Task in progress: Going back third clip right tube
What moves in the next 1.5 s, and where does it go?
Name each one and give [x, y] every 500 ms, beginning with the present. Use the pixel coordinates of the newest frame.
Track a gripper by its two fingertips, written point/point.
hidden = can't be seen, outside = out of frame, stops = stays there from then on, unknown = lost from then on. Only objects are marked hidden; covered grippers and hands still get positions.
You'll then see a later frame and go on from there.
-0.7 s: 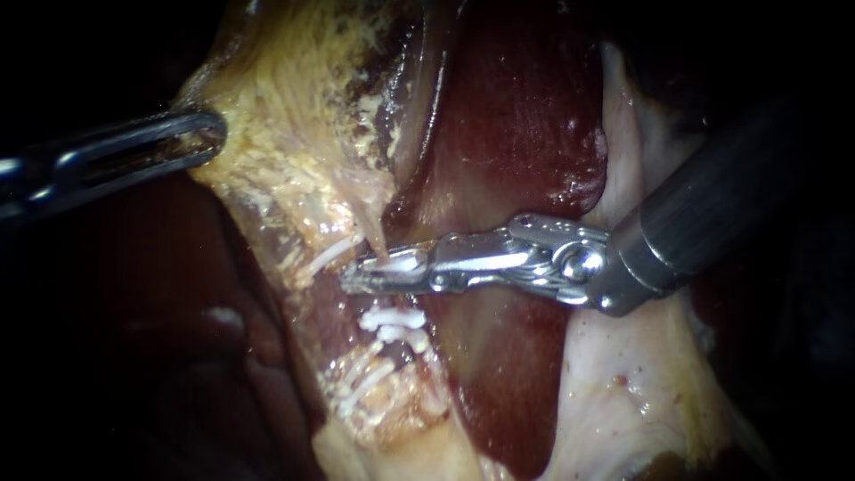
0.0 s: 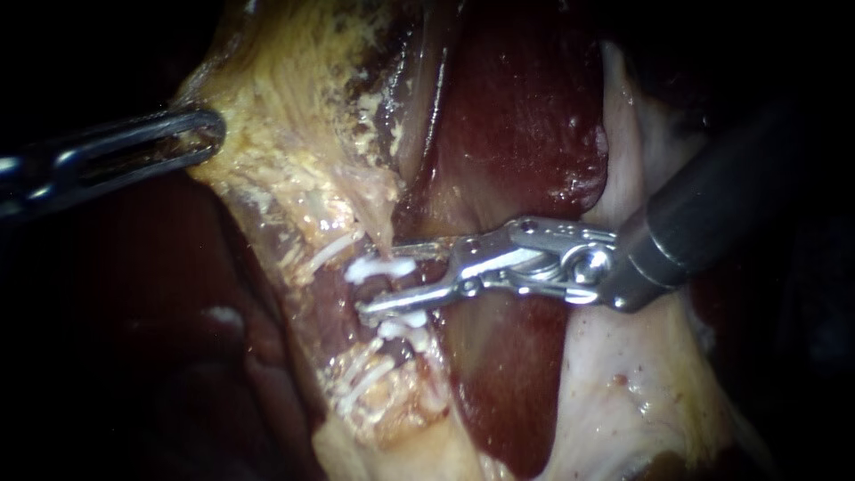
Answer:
yellowish gallbladder with tubes: [323, 140] [324, 141] [327, 144] [344, 144]
left gripper: [224, 127]/[219, 139] [223, 127]/[218, 139] [222, 128]/[217, 140] [260, 131]/[255, 143]
right gripper: [386, 250]/[359, 311] [411, 252]/[387, 318] [468, 218]/[470, 300] [494, 209]/[505, 296]

